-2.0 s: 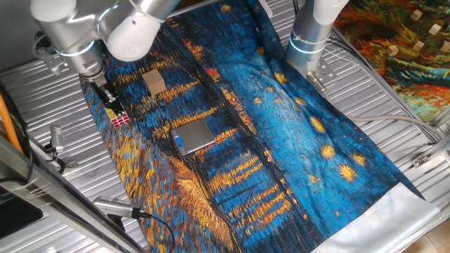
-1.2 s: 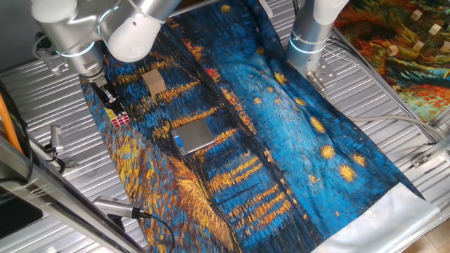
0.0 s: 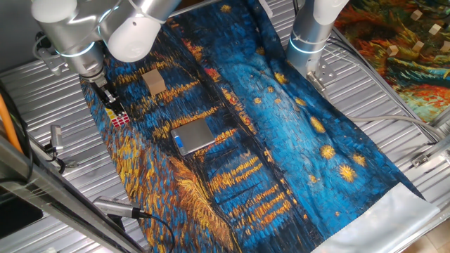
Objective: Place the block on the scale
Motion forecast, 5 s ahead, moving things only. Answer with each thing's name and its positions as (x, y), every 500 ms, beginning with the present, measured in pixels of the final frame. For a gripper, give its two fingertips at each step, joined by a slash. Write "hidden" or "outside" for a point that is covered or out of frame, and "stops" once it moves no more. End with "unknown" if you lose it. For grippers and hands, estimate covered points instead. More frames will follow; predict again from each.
Rubik's cube: (117, 115) (117, 115) (117, 115) (117, 115) (117, 115) (118, 114) (118, 113) (120, 112) (127, 116) (135, 121) (146, 124)
gripper: (121, 117)/(111, 106) (121, 117)/(110, 105) (122, 116)/(112, 105) (121, 119)/(109, 105) (123, 121)/(110, 108) (124, 123)/(113, 110) (124, 120)/(116, 111) (125, 115)/(118, 106) (133, 124)/(126, 113) (140, 129)/(133, 118) (152, 131)/(146, 119)

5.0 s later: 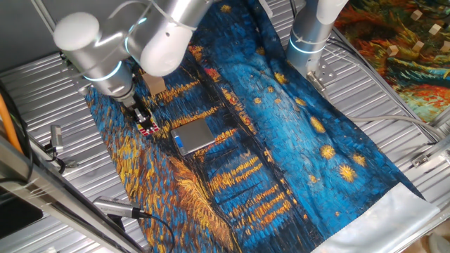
Rubik's cube: (146, 124) (150, 128) (150, 128) (149, 129) (149, 129) (153, 129) (161, 130) (175, 134) (184, 131) (189, 129) (189, 130)
gripper: (152, 131)/(146, 119) (155, 134)/(149, 122) (155, 134)/(149, 123) (154, 135)/(149, 123) (154, 135)/(148, 123) (156, 133)/(150, 122) (166, 133)/(160, 121) (181, 139)/(175, 127) (188, 137)/(182, 125) (193, 135)/(187, 124) (194, 136)/(187, 124)

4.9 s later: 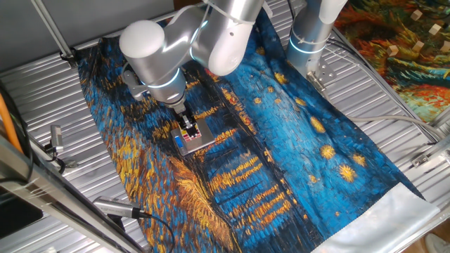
gripper: (193, 136)/(187, 124) (193, 140)/(187, 128) (194, 140)/(188, 128) (195, 139)/(189, 128) (196, 140)/(188, 127) (198, 142)/(185, 121) (200, 141)/(186, 120) (195, 142)/(183, 122) (187, 142)/(180, 129) (185, 137)/(183, 133) (170, 136)/(170, 136)

